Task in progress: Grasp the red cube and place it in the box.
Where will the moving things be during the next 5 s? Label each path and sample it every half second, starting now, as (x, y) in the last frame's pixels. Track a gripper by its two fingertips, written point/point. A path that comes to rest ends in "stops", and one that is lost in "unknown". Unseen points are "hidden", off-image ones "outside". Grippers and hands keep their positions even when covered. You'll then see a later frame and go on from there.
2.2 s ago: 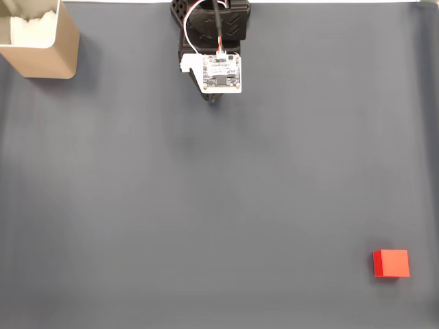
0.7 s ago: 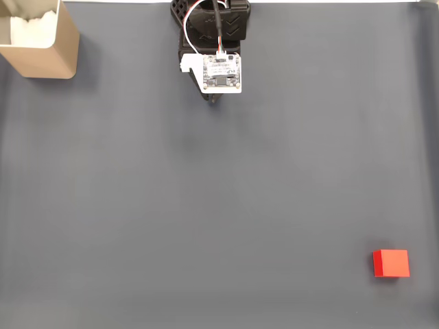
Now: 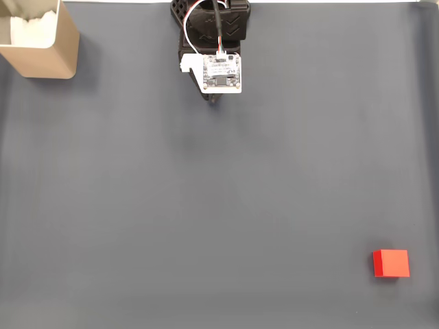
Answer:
black robot gripper: (207, 99)/(213, 102) (207, 99)/(213, 102) (207, 100)/(213, 103) (208, 109)/(214, 111) (224, 127)/(231, 128) (251, 146)/(259, 146) (281, 167)/(289, 166) (316, 194)/(329, 189) (335, 225)/(359, 212) (345, 245)/(381, 223) (357, 257)/(398, 230)

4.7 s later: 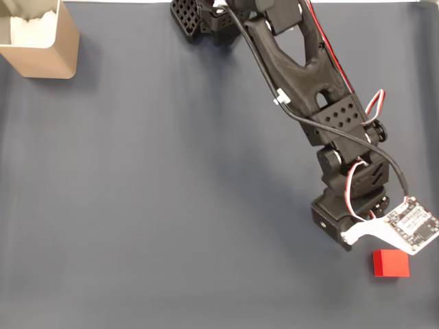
red cube: (392, 263) (392, 263) (392, 263) (392, 263) (399, 257) (399, 252) (399, 249) (401, 249) (401, 249) (394, 244) (388, 239)
black robot gripper: (349, 250)/(390, 225) (361, 261)/(404, 234) (369, 270)/(410, 241) (375, 277)/(416, 248) (385, 273)/(418, 247) (387, 267)/(414, 245) (388, 262)/(413, 245) (389, 261)/(414, 244) (389, 260)/(414, 243) (382, 255)/(408, 239) (374, 251)/(401, 234)

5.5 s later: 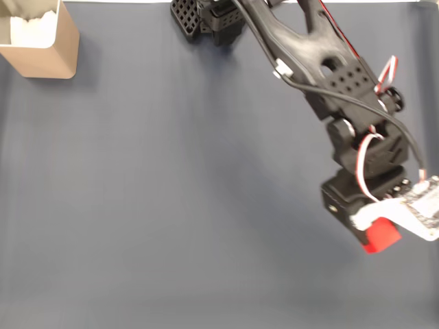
red cube: (381, 234) (278, 210) (164, 171) (73, 118) (31, 59) (15, 19) (16, 6) (13, 4) (10, 3) stops
black robot gripper: (367, 246)/(395, 230) (261, 216)/(298, 212) (147, 168)/(184, 181) (59, 107)/(88, 134) (19, 45)/(35, 75) (5, 6)/(11, 33) (7, 0)/(10, 15) (4, 0)/(5, 12) (1, 0)/(2, 11) (0, 0)/(0, 7) (0, 0)/(1, 5)

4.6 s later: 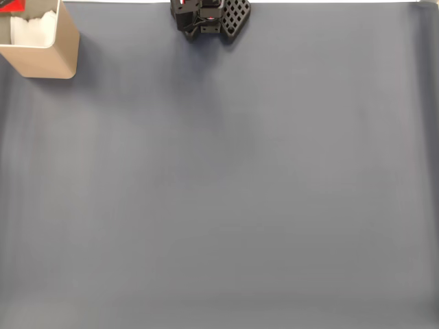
red cube: (8, 1) (9, 0) (17, 1) (29, 20) (43, 42) stops
black robot gripper: (0, 0)/(0, 6) (0, 0)/(1, 4) (8, 0)/(10, 9) (7, 0)/(3, 19) (7, 0)/(5, 32) (6, 0)/(3, 28) (3, 0)/(0, 14) (14, 17)/(17, 24) (87, 100)/(93, 105) (150, 163)/(158, 167) (174, 147)/(182, 150)

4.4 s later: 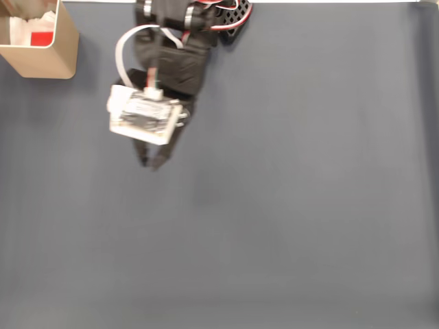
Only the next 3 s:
black robot gripper: (145, 166)/(154, 170) (169, 150)/(177, 154) (193, 135)/(200, 137) (207, 119)/(214, 122) (207, 105)/(213, 107) (204, 99)/(210, 103) (204, 99)/(210, 103)

